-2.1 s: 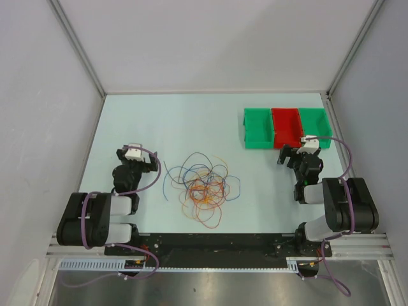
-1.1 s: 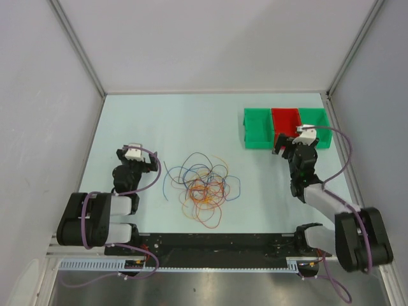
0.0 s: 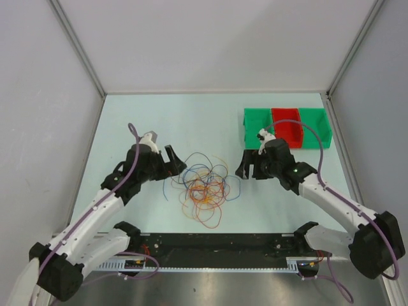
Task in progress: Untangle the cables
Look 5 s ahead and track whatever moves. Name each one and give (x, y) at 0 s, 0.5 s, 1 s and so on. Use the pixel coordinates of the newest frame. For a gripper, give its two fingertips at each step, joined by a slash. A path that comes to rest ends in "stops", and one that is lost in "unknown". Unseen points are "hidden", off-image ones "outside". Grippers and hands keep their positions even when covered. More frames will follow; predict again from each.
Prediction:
blue cable: (215, 183) (215, 183) (215, 183) (215, 170) (223, 139) (223, 138) (221, 148) (257, 128) (292, 121) (314, 112) (319, 119)
robot's left gripper: (168, 171)/(186, 166) (189, 187)/(208, 189) (194, 186)/(212, 188) (197, 185)/(215, 188) (196, 188)/(213, 190) (188, 179)/(208, 181) (168, 174)/(191, 177) (161, 181)/(184, 183) (155, 175)/(178, 178) stops
robot's right gripper: (237, 172)/(253, 172) (235, 178)/(249, 177) (235, 181)/(239, 181) (229, 160)/(229, 160) (239, 112)/(239, 112) (239, 113)/(239, 113) (238, 126)/(238, 126) (271, 114)/(271, 114) (309, 103)/(309, 103) (334, 97)/(334, 97) (337, 104)/(337, 104)

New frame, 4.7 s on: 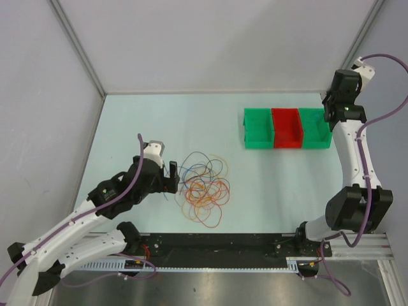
blue cable: (322, 116) (317, 122) (315, 126) (314, 129) stops
red-orange cable: (208, 191) (208, 191) (208, 191) (208, 191) (208, 191) (208, 191) (208, 191) (208, 191) (208, 191) (208, 191) (214, 171)
robot's left gripper: (155, 174)/(178, 178) (155, 174)/(178, 178) (155, 174)/(178, 178) (154, 174)/(178, 178) (155, 174)/(178, 178) (156, 174)/(179, 178) (181, 180)/(201, 185) (201, 183)/(220, 180) (208, 190)/(224, 182) (219, 187)/(219, 187) (230, 156)/(230, 156)
robot's right gripper: (337, 100)/(337, 100) (332, 107)/(332, 107) (321, 121)/(321, 121) (317, 124)/(319, 126) (315, 101)/(327, 108) (303, 111)/(315, 117) (265, 145)/(278, 148) (262, 161)/(274, 164) (262, 165)/(275, 167) stops

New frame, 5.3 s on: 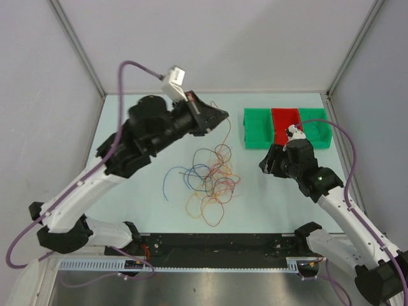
red-orange cable: (221, 150) (212, 151) (206, 154) (205, 147) (202, 144) (201, 143) (201, 141) (208, 142) (214, 127) (222, 105) (231, 100)
robot's left gripper: (227, 114)/(227, 114) (217, 128)/(217, 128) (206, 124)/(206, 124) (210, 110)/(210, 110) (204, 106)/(204, 106) (202, 104)/(202, 104) (199, 101)/(199, 101) (195, 135)/(195, 134) (203, 149)/(205, 148) (205, 161)/(216, 157) (205, 169)/(219, 169)
robot's right gripper: (260, 164)/(272, 166) (262, 160)/(273, 163) (258, 161)/(268, 162) (236, 168)/(246, 165) (208, 161)/(221, 157) (197, 160)/(209, 157) (200, 160)/(200, 160) (204, 114)/(204, 114) (205, 84)/(205, 84) (218, 35)/(218, 35) (222, 49)/(222, 49)

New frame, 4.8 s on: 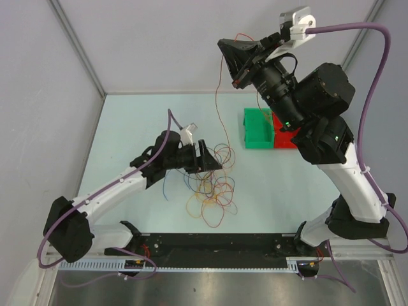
red-orange cable: (234, 97) (228, 105) (239, 103) (245, 111) (231, 131) (225, 145) (222, 151) (219, 151) (222, 154) stops
robot's left gripper: (210, 169)/(221, 167) (196, 159)/(211, 163) (218, 156)/(233, 165) (241, 155)/(241, 155) (232, 119)/(232, 119) (229, 124)/(229, 124) (229, 122)/(229, 122) (230, 123)/(230, 123) stops
robot's right gripper: (222, 40)/(222, 40) (230, 55)/(230, 55) (232, 57)/(232, 57) (253, 65)/(253, 65) (237, 113)/(237, 113) (228, 127)/(228, 127) (220, 136)/(222, 134) (218, 137)/(222, 135) (217, 138)/(223, 134) (217, 140)/(227, 135) (217, 139)/(217, 139)

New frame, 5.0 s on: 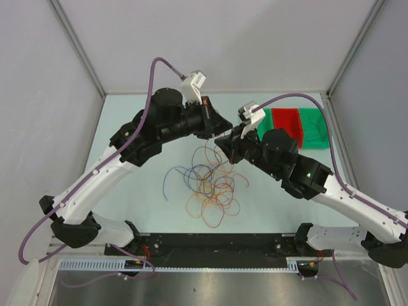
red-orange cable: (222, 155) (230, 141) (240, 117) (256, 80) (273, 63) (271, 67) (266, 92) (264, 106) (261, 116) (258, 123) (257, 127)
robot's left gripper: (231, 125)/(231, 125) (202, 127)/(223, 128) (155, 161)/(178, 163) (152, 179)/(174, 183) (151, 177)/(172, 181) (150, 176)/(171, 179) (149, 175)/(170, 178) stops
robot's right gripper: (216, 139)/(216, 139) (232, 127)/(232, 127) (248, 71)/(248, 71) (266, 3)/(266, 3) outside (280, 7)/(280, 7) (271, 53)/(271, 53) (274, 67)/(274, 67) (268, 80)/(268, 80) (261, 95)/(261, 95) (257, 107)/(257, 107)

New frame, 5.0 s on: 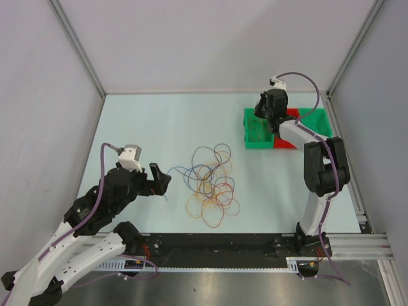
yellow cable: (213, 184) (213, 184) (213, 184) (213, 184) (213, 184) (213, 184) (213, 179) (215, 144) (210, 136) (203, 145) (202, 144)
robot's left gripper: (148, 174)/(170, 176) (146, 174)/(168, 176) (145, 174)/(167, 176) (161, 178)/(181, 180) (190, 192)/(206, 194) (200, 198)/(212, 199) (206, 196)/(206, 196) (187, 89)/(187, 89) (206, 134)/(206, 134) (206, 131)/(206, 131) (208, 131)/(208, 131)
robot's right gripper: (257, 107)/(257, 107) (257, 118)/(257, 118) (257, 115)/(269, 120) (254, 126)/(271, 130) (245, 159)/(266, 163) (249, 162)/(269, 165) (251, 163)/(270, 167) (258, 155)/(276, 159) (254, 155)/(270, 156) (236, 163)/(248, 156) (218, 162)/(230, 151)

